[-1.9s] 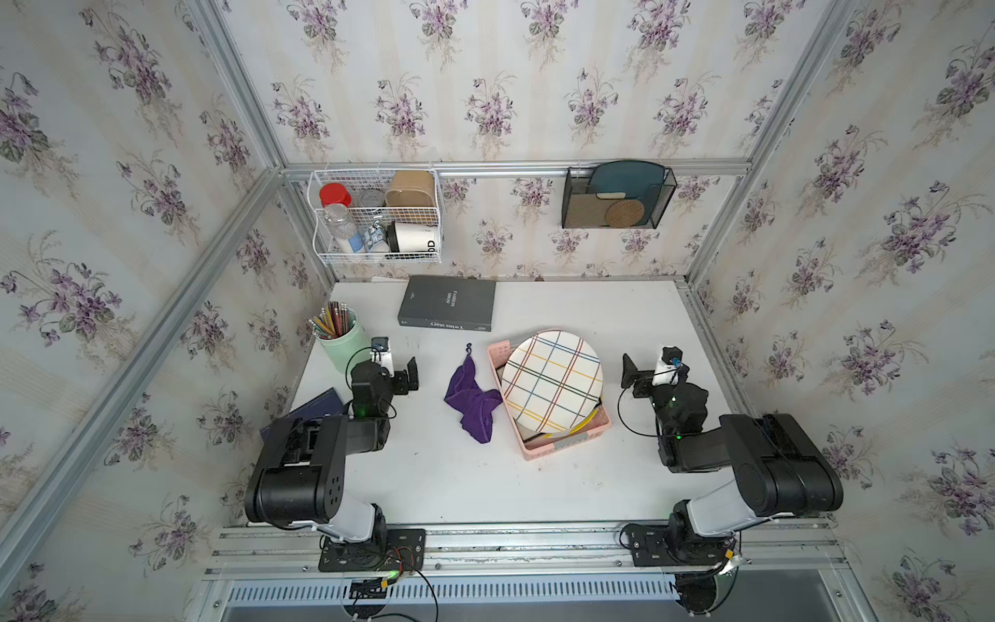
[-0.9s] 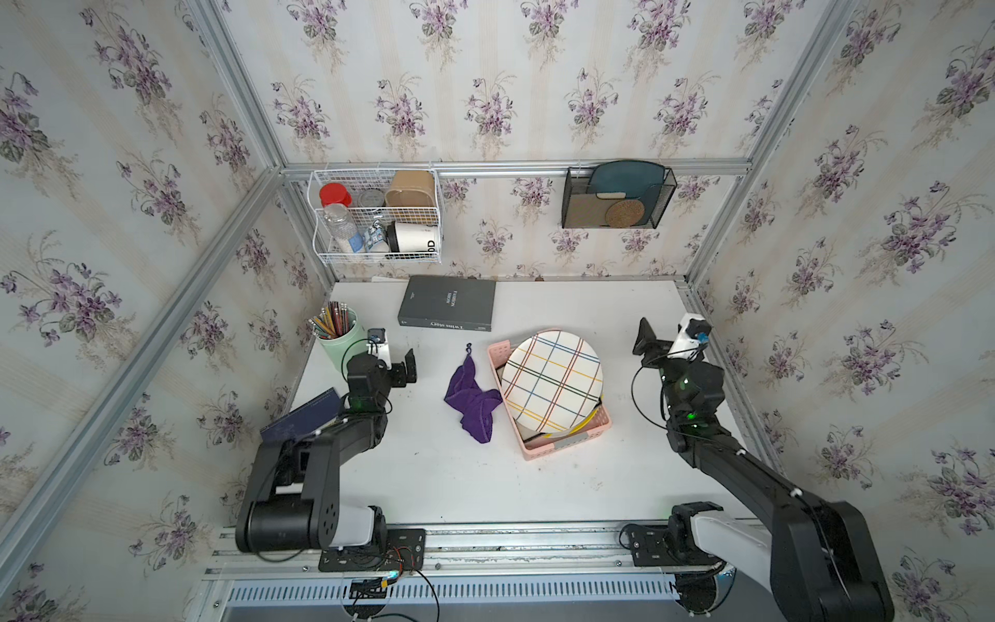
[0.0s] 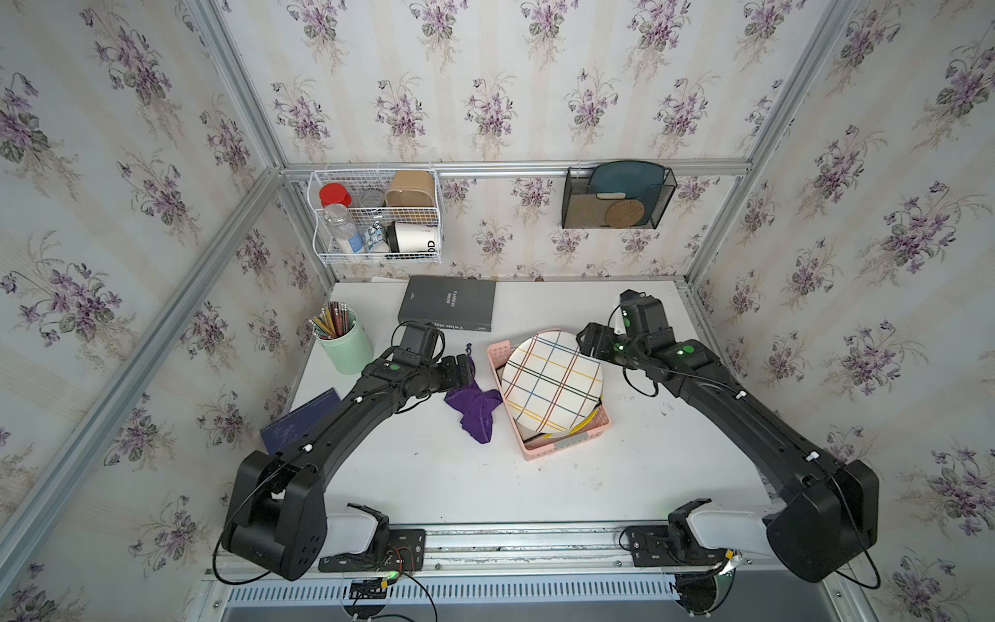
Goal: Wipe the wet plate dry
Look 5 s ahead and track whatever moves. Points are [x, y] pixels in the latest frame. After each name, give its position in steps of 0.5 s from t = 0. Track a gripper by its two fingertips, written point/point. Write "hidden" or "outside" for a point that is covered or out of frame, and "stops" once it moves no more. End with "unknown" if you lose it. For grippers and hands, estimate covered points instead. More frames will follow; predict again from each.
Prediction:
round white plaid plate: [552, 383] [552, 383] [553, 375] [562, 349] [566, 339] [546, 317] [526, 294] [522, 286] [522, 285] [522, 285] [522, 276]
purple cloth: [473, 400] [473, 400] [473, 400] [472, 396] [462, 371] [473, 353] [490, 337] [493, 324] [489, 314] [484, 304] [482, 305]
robot's left gripper: [441, 382]/[473, 373] [445, 383]/[477, 375] [442, 394]/[475, 386] [442, 407]/[474, 401] [462, 399]/[462, 399] [475, 329]/[476, 329] [519, 319]/[520, 319] [501, 292]/[502, 291] [489, 278]/[491, 278] [511, 282]/[512, 281] [532, 298]/[533, 298]
robot's right gripper: [579, 338]/[611, 347] [582, 354]/[602, 361] [571, 372]/[579, 375] [592, 337]/[595, 338] [598, 333]/[601, 334] [566, 313]/[568, 314] [548, 289]/[549, 291] [545, 290]/[546, 292] [538, 292]/[539, 294] [549, 283]/[550, 285] [547, 277]/[548, 280]

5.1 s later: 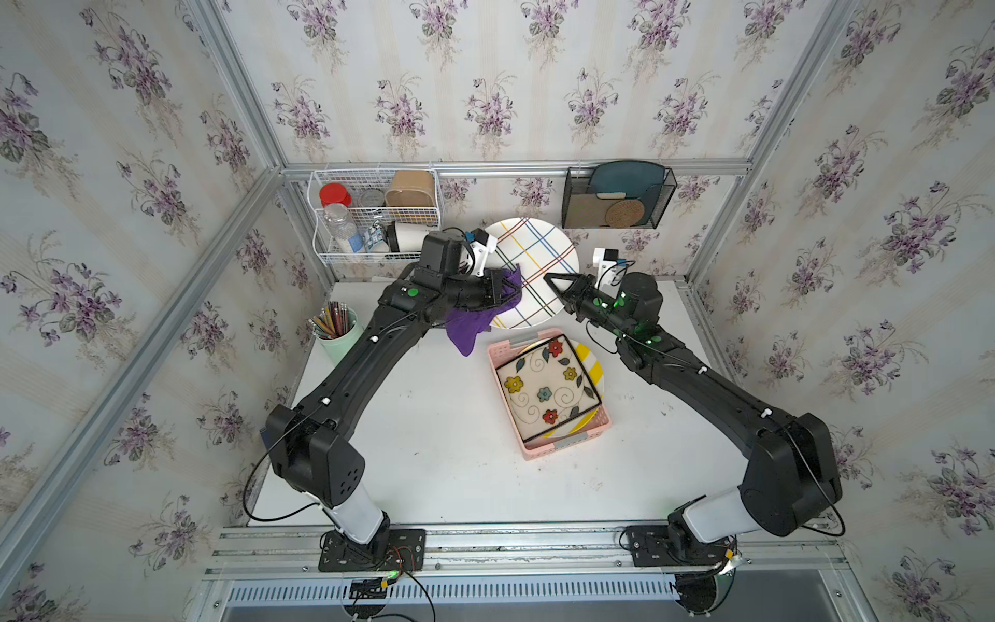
round white plaid plate: [522, 274] [530, 261] [572, 215] [549, 199] [564, 147] [554, 149] [569, 149] [581, 161] [582, 163] [575, 157] [594, 119]
purple cloth: [482, 306] [470, 275] [482, 194] [499, 167] [521, 190] [487, 124] [489, 128] [499, 157] [511, 166] [523, 157] [540, 185]
robot's left gripper: [518, 291]/[519, 290] [511, 249]/[512, 248] [472, 166]/[472, 165] [495, 126]/[494, 124] [531, 129]/[530, 127] [500, 93]/[498, 92] [511, 109]/[510, 108] [505, 128]/[504, 126] [538, 119]/[537, 118] [549, 123]/[547, 122] [562, 140]/[561, 139]
robot's right gripper: [545, 276]/[546, 278] [558, 264]/[559, 266] [606, 232]/[604, 233] [575, 223]/[571, 224] [611, 167]/[607, 167] [577, 183]/[573, 184] [594, 173]/[590, 173] [625, 186]/[621, 186] [593, 193]/[589, 193] [619, 169]/[615, 169] [605, 137]/[601, 137]

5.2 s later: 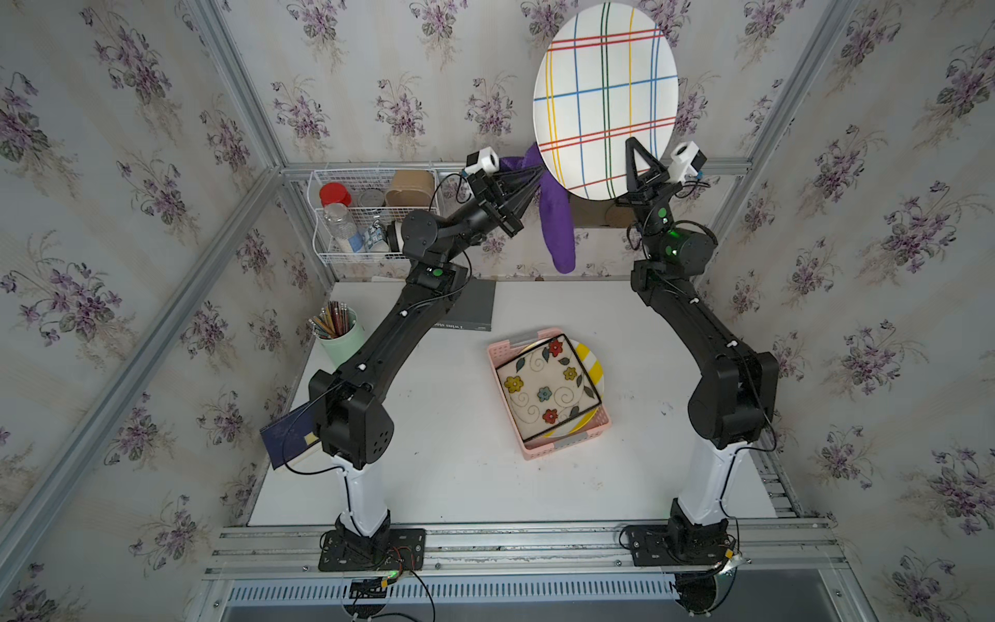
round white plaid plate: [605, 101] [572, 162] [532, 209] [501, 253] [480, 261] [504, 235] [502, 253] [507, 260] [539, 224] [542, 198] [540, 177]
purple cloth: [547, 199] [501, 221] [491, 262] [489, 274] [483, 266] [510, 289] [487, 282] [470, 270] [478, 234] [483, 213] hidden
robot's left gripper: [545, 170]/[544, 169] [517, 196]/[517, 195] [498, 219]/[499, 219] [513, 238]/[514, 238] [527, 223]/[528, 223] [540, 268]/[541, 268] [503, 240]/[504, 240] [497, 250]/[498, 250] [480, 216]/[481, 215] [486, 150]/[486, 148] [530, 150]/[529, 148]
robot's right gripper: [630, 141]/[626, 142] [601, 185]/[599, 187] [561, 228]/[561, 230] [550, 245]/[551, 246] [519, 247]/[520, 248] [532, 238]/[533, 240] [505, 281]/[507, 283] [526, 266]/[527, 268] [596, 218]/[596, 219] [579, 227]/[577, 228] [580, 171]/[577, 171]

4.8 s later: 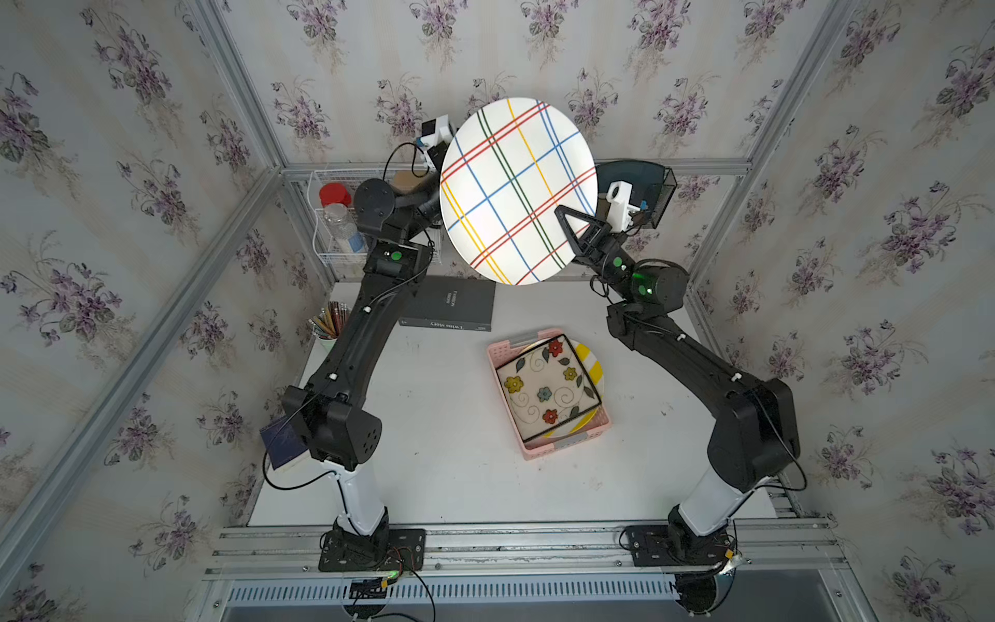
round white plaid plate: [518, 191] [574, 155] [603, 192] [633, 228] [653, 265] [636, 309] [626, 340] stops
purple cloth: hidden [513, 177] [499, 219] [484, 262] [467, 302] [454, 321] [464, 324] [468, 339] [468, 369] [470, 384] [471, 384]
robot's left gripper: [510, 144]/[509, 143] [515, 142]/[514, 141] [531, 153]/[530, 152] [507, 222]/[507, 221] [467, 291]/[468, 291] [463, 308]/[464, 307] [467, 305]/[468, 304] [465, 321]/[466, 321] [471, 349]/[473, 349] [476, 368]/[477, 368] [479, 371]/[480, 371]
robot's right gripper: [559, 209]/[556, 209] [601, 186]/[598, 187] [598, 156]/[595, 156] [667, 216]/[666, 218] [674, 280]/[674, 283] [652, 321]/[654, 324] [641, 351]/[651, 370] [654, 321]/[673, 341] [581, 344]/[598, 350] [569, 365]/[589, 366] [573, 342]/[593, 343]

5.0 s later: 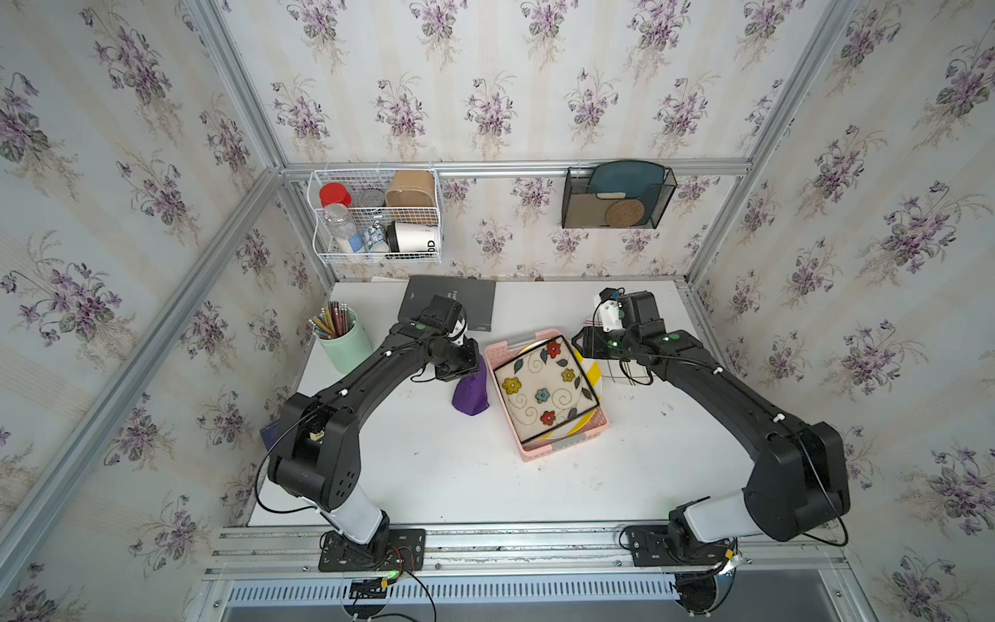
purple cloth: [471, 384] [476, 365] [481, 346] [492, 327] [498, 320] [487, 340] [527, 323] [507, 295] [498, 281] [499, 280] [529, 299]
square floral plate: [546, 389] [543, 373] [540, 358] [524, 338] [518, 318] [519, 324] [517, 297] [503, 306] [507, 309] [508, 306] [532, 271]
robot's left gripper: [479, 371]/[480, 371] [479, 372]/[480, 372] [480, 359]/[481, 359] [520, 313]/[521, 313] [522, 314]/[524, 315] [492, 330]/[509, 336] [549, 325]/[551, 326] [520, 296]/[521, 296] [543, 276]/[545, 276] [526, 282]/[528, 282] [556, 305]/[557, 305]
robot's right gripper: [573, 342]/[593, 343] [561, 365]/[579, 365] [556, 367]/[557, 368] [547, 319]/[549, 321] [548, 301]/[549, 304] [547, 304]/[548, 307] [545, 290]/[546, 294] [540, 285]/[541, 288] [534, 293]/[535, 297] [540, 294]/[541, 297] [561, 260]/[562, 264]

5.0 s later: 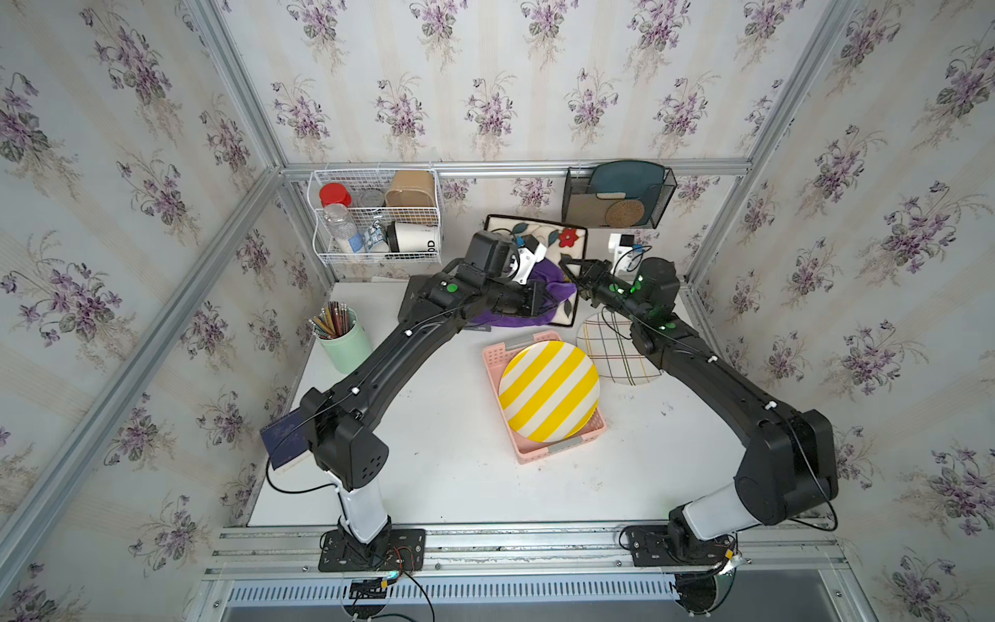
purple cloth: [529, 299] [483, 289] [513, 274] [513, 256] [485, 244] [512, 174] hidden [571, 227] [558, 234] [516, 247] [505, 261]
square floral plate: [532, 271] [525, 277] [514, 304] [533, 276] [597, 216] [567, 230] [567, 185] [570, 168] [568, 160] [552, 202] [525, 241]
robot's left gripper: [556, 305]/[557, 305] [516, 285]/[517, 285] [528, 266]/[530, 266] [546, 263]/[547, 263] [505, 232]/[506, 231] [521, 160]/[521, 158] [558, 165]/[558, 163] [545, 148]/[544, 146] [557, 169]/[556, 167] [504, 230]/[504, 228] [521, 264]/[522, 264]
robot's right gripper: [561, 260]/[562, 264] [551, 272]/[553, 275] [547, 281]/[548, 284] [583, 250]/[583, 253] [631, 223]/[629, 226] [606, 227]/[603, 229] [607, 184]/[603, 184] [602, 182]/[598, 183] [584, 175]/[580, 176] [615, 199]/[613, 201] [549, 245]/[549, 248]

